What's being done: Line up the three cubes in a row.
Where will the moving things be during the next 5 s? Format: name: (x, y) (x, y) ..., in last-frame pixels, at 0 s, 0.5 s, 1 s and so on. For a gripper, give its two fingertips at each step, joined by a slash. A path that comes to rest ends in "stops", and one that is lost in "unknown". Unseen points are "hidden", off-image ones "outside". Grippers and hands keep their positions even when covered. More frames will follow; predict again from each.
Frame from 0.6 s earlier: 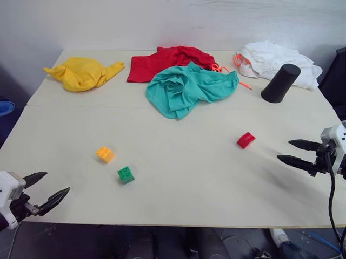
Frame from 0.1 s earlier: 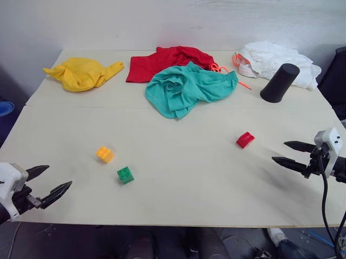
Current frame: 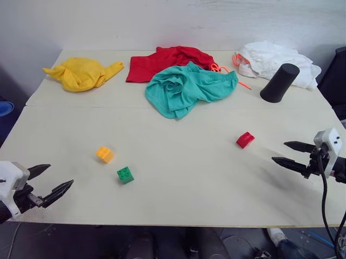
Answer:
red toy cube: (245, 140) (245, 140) (245, 140) (241, 144) (217, 165) (211, 180) (214, 181) stops
green toy cube: (125, 175) (125, 175) (125, 175) (125, 175) (125, 175) (125, 175) (125, 175) (126, 175) (136, 175) (165, 175) (169, 177)
left gripper: (51, 165)/(74, 180) (80, 157)/(97, 177) (109, 148)/(120, 174) (134, 145)/(139, 176) (142, 161)/(140, 196) (143, 165)/(142, 199) (102, 169)/(117, 191) (119, 163)/(131, 182) (136, 170)/(141, 181) (168, 168)/(168, 183) (168, 167)/(169, 192)
right gripper: (283, 143)/(271, 158) (270, 139)/(258, 153) (256, 136)/(245, 148) (240, 137)/(230, 148) (214, 157)/(211, 172) (206, 173)/(206, 187) (212, 153)/(217, 182) (208, 143)/(214, 174) (213, 147)/(217, 177) (220, 156)/(223, 184) (220, 155)/(223, 184)

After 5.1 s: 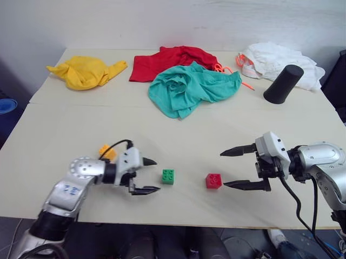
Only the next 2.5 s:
yellow toy cube: (108, 152) (108, 152) (109, 152) (109, 151) (120, 168) (133, 177)
left gripper: (157, 163)/(161, 188) (134, 157)/(142, 175) (111, 150)/(123, 161) (107, 148)/(116, 155) (121, 163)/(126, 174) (136, 170)/(137, 185)
right gripper: (220, 155)/(223, 184) (215, 151)/(218, 180) (211, 148)/(214, 175) (209, 147)/(212, 174) (212, 154)/(217, 183) (215, 160)/(220, 189)

